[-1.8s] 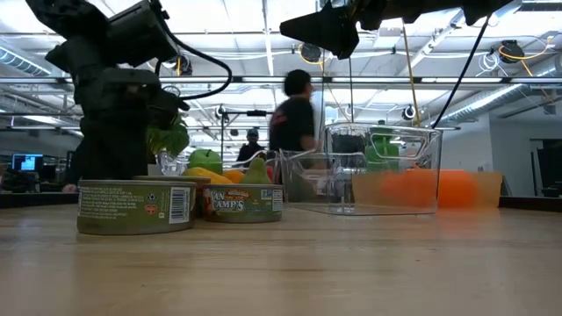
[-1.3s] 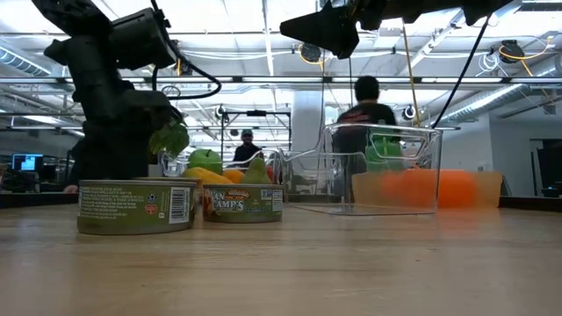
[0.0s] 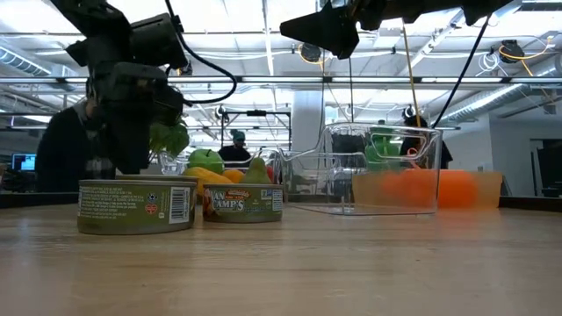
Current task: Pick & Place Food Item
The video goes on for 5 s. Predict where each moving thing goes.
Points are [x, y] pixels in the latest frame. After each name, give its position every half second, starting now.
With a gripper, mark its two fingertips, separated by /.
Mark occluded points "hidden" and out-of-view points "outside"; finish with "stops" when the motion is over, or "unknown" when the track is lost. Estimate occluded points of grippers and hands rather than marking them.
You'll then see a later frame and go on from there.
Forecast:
blue and pink labeled can: [156, 198] [159, 192] [161, 186] [163, 182] [168, 182] [182, 184] [192, 184] [201, 184] [209, 184] [213, 184] [216, 184]
robot's left gripper: [133, 181]/[140, 168] [132, 194]/[140, 182] [120, 207]/[129, 204] [134, 189]/[138, 188] [148, 114]/[150, 108] [148, 169]/[169, 159] [167, 162]/[185, 160] [177, 161]/[195, 159] [182, 164]/[195, 165] [200, 159]/[203, 165] [203, 167]/[204, 168]

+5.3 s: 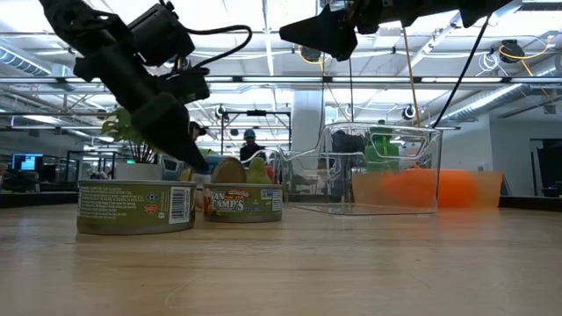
blue and pink labeled can: [219, 184] [225, 185] [225, 185] [223, 185] [223, 174] [246, 108] [257, 83] [263, 71] [267, 70] [301, 107] [314, 167]
robot's left gripper: [209, 169]/[207, 169] [204, 175]/[211, 169] [206, 159]/[227, 146] [210, 177]/[235, 168] [211, 176]/[219, 181] [242, 95]/[236, 115] [252, 79]/[247, 95] [259, 68]/[254, 81] [246, 11]/outside [213, 26]/[213, 14] [220, 53]/[218, 44]
robot's right gripper: outside/[276, 34] outside/[276, 34] outside/[276, 35] outside/[276, 35] [277, 2]/[278, 44] [271, 57]/[274, 75] [266, 79]/[275, 69] [269, 84]/[272, 77] [264, 77]/[269, 75] [313, 122]/[317, 108] [323, 167]/[320, 155]

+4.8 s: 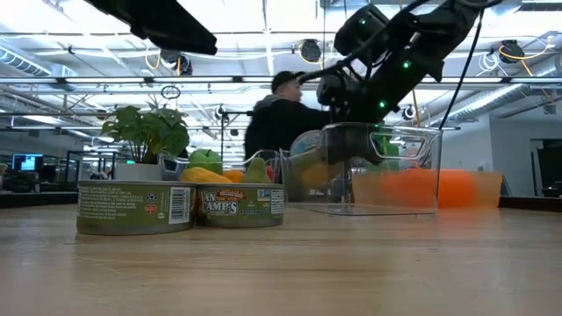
blue and pink labeled can: [314, 159] [314, 180] [313, 181] [315, 182] [315, 182] [315, 181] [311, 179] [311, 178] [316, 180] stops
robot's left gripper: [217, 49]/[216, 40] [221, 55]/[218, 45] [221, 55]/[218, 45] [221, 55]/[218, 44] [221, 55]/[219, 44] [221, 55]/[218, 45] [221, 56]/[219, 45] [221, 57]/[218, 46] [221, 57]/[218, 46] [220, 49]/[207, 30] [85, 87]/[22, 33]
robot's right gripper: [323, 162]/[322, 149] [323, 172]/[321, 150] [317, 169]/[318, 150] [316, 170]/[317, 161] [308, 159]/[311, 146] [316, 170]/[314, 164] [320, 173]/[318, 167] [320, 172]/[311, 153] [319, 174]/[313, 153] [294, 129]/[298, 120] [285, 83]/[286, 84]

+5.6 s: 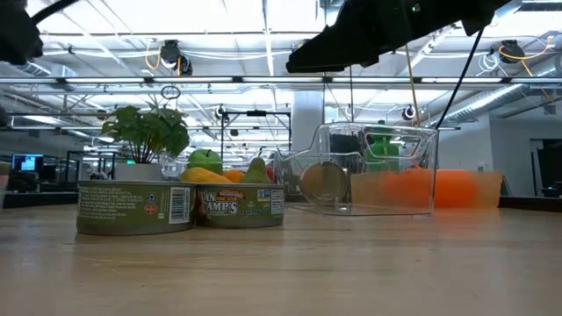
blue and white labeled can: [0, 182] [26, 179] [52, 177] [72, 176] [74, 176] [76, 176] [77, 176] [86, 172] [126, 133] [216, 53] [239, 54]
green tuna can: [136, 207] [154, 207] [171, 208] [185, 208] stops
green Van Camp's can: [239, 205] [249, 205] [260, 205] [268, 205] stops
robot's left gripper: outside outside [42, 211]/[19, 217] [47, 173]/[41, 181] [25, 110]/outside [43, 150]/outside [58, 151]/[8, 145] [92, 160]/[60, 162] [127, 129]/[110, 129] [214, 57]/[211, 48] [232, 53]/[229, 40]
robot's right gripper: [285, 63]/[284, 70] [285, 63]/[284, 70] [285, 64]/[284, 71] [285, 65]/[285, 71] [287, 69]/[286, 75] [287, 69]/[286, 75] [287, 70]/[286, 76] [287, 69]/[286, 76] [285, 65]/[285, 73] [252, 42]/[257, 58] [249, 39]/[255, 57]

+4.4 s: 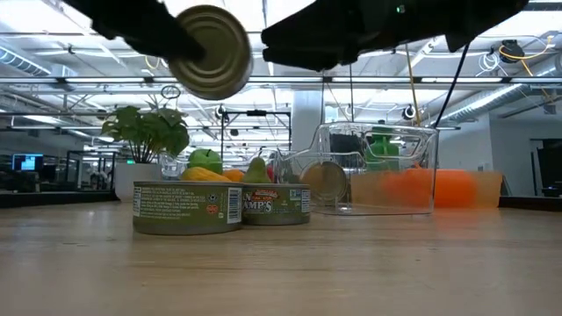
blue and white labeled can: [211, 53] [235, 54] [258, 55] [283, 70] [310, 137] [325, 172] [331, 183] [336, 183] [339, 183] [335, 183] [334, 183]
green tuna can: [187, 208] [187, 208] [187, 208] [187, 208] [187, 208] [187, 208] [187, 208] [187, 208] [187, 208] [186, 201] [170, 184]
robot's left gripper: [204, 59]/[200, 51] [229, 54]/[226, 43] [243, 47]/[242, 32] [197, 6]/outside [202, 42]/[193, 28] [209, 60]/[204, 48] [208, 61]/[200, 49] [206, 62]/[199, 46] [186, 128]/[178, 110] [166, 195]/[174, 196] [119, 206]/[131, 214]
robot's right gripper: [257, 41]/[261, 57] [249, 38]/[256, 56] [249, 40]/[252, 53] [286, 64]/[290, 68] [316, 142]/[317, 144] [331, 177]/[331, 174] [329, 179]/[335, 166] [302, 104]/[310, 111] [292, 60]/[287, 80] [289, 50]/[285, 74] [288, 50]/[285, 74]

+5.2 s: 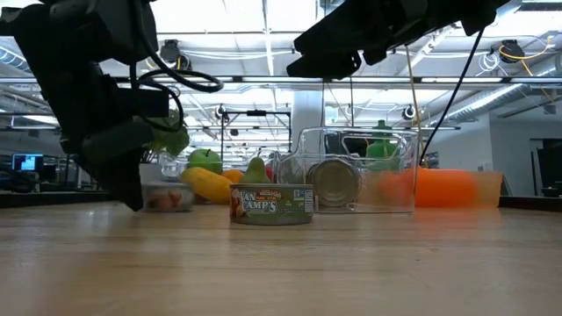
green tuna can: [164, 197] [157, 198] [176, 199] [220, 175] [303, 170] [353, 164] [339, 159] hidden [328, 62] [342, 139] [336, 169]
robot's left gripper: [125, 199]/[136, 208] [143, 176]/[142, 185] [161, 198]/[157, 206] [141, 216]/[129, 219] [140, 214]/[131, 215] [153, 206]/[146, 207] [160, 203]/[152, 204] [169, 198]/[162, 199] [180, 195]/[174, 196] [186, 191]/[179, 192] [188, 190]/[182, 190]
robot's right gripper: [288, 49]/[285, 73] [288, 50]/[285, 73] [289, 51]/[285, 75] [289, 50]/[285, 75] [320, 4]/[316, 62] [328, 92]/[322, 140] [312, 150]/[311, 159] outside [321, 47]/[326, 54] [334, 132]/[338, 136] [335, 163]/[341, 166]

